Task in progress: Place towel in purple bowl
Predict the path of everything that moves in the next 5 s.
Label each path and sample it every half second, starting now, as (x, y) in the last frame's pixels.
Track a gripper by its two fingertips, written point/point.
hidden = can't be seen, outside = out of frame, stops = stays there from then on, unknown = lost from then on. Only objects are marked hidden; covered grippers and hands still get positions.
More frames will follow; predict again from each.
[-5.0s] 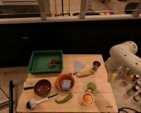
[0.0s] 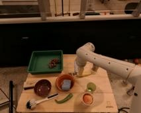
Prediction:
robot's right gripper: (80, 75)/(76, 62) (80, 74)/(76, 62) (81, 74)/(76, 62) (81, 74)/(76, 62) (81, 74)/(76, 62) (82, 73)/(76, 62) (83, 71)/(77, 60) (83, 69)/(76, 59) (82, 69)/(76, 59) (82, 70)/(75, 61) (79, 68)/(77, 64)

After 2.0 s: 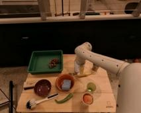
gray folded towel: (78, 66) (78, 66) (78, 66) (78, 66) (78, 66) (78, 66) (78, 66) (77, 65) (76, 65) (75, 65) (75, 65)
robot's right gripper: (81, 74)/(76, 62) (82, 73)/(76, 62) (83, 71)/(77, 60) (83, 69)/(76, 59) (82, 69)/(76, 59) (82, 70)/(75, 61) (79, 68)/(77, 64) (78, 67)/(78, 66) (79, 67)/(78, 66) (80, 65)/(79, 64) (81, 63)/(80, 63)

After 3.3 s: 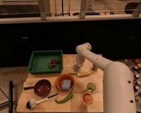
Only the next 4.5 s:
gray folded towel: (77, 65) (76, 65) (76, 65) (75, 65) (75, 66) (74, 66) (73, 66) (73, 66) (72, 66) (72, 67)
robot's right gripper: (78, 66)/(78, 66) (78, 67)/(78, 66) (80, 66)/(79, 66) (80, 64)/(80, 63) (80, 63)/(80, 62) (80, 64)/(79, 63) (79, 65)/(78, 63) (78, 65)/(77, 64) (77, 65)/(76, 65) (75, 66)/(74, 66)

